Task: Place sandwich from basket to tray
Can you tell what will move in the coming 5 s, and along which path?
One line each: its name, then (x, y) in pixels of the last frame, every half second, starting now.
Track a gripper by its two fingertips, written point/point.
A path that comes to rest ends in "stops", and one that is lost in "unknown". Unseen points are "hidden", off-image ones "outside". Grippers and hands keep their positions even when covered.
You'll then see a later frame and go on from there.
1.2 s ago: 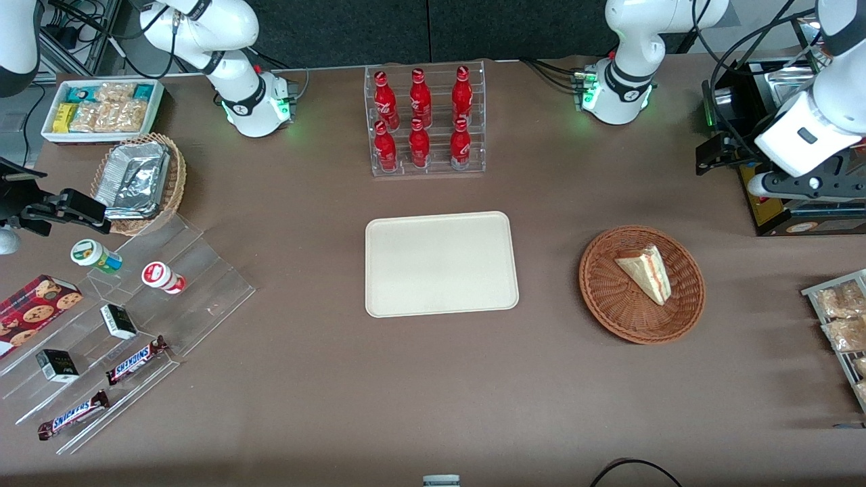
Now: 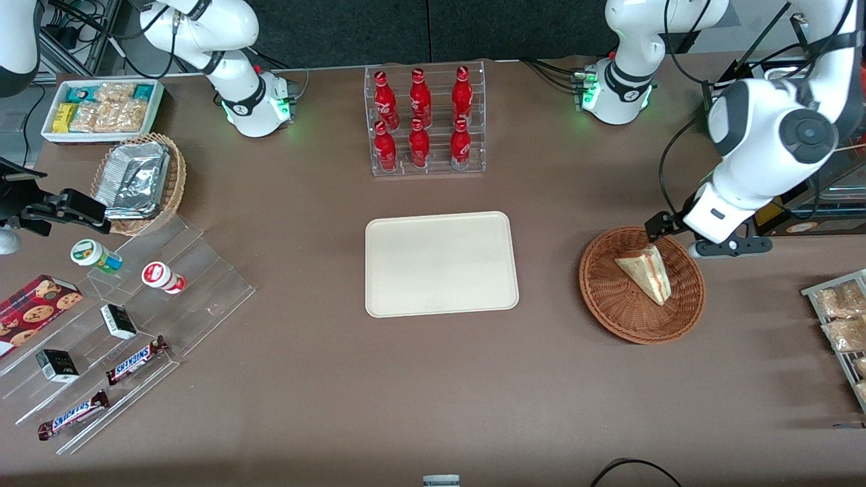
triangular sandwich: (647, 273) (647, 273) (647, 273) (647, 276) (645, 276) (606, 266) (568, 257) (485, 252) (443, 256) (437, 259) (437, 261)
gripper: (651, 239)/(693, 236) (641, 262)/(676, 250) (636, 268)/(666, 251) (631, 269)/(654, 255) (639, 266)/(648, 260) (641, 256)/(647, 253) (567, 235)/(574, 233) (476, 227)/(483, 227) (436, 235)/(443, 235) (435, 242)/(441, 242) (435, 247)/(442, 247)

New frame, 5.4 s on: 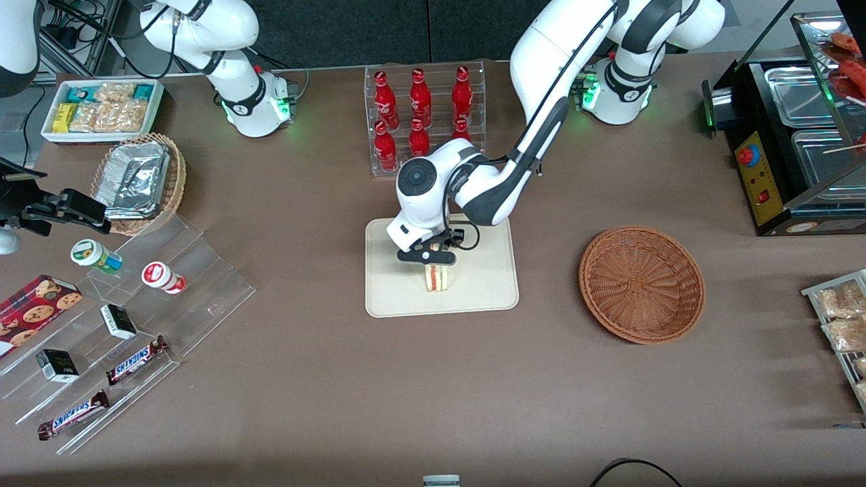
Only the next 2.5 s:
gripper: (430, 248)/(446, 249) (415, 248)/(451, 250) (438, 250)/(478, 252) (504, 270)/(548, 272) (585, 266)/(631, 271) (649, 221)/(700, 225)

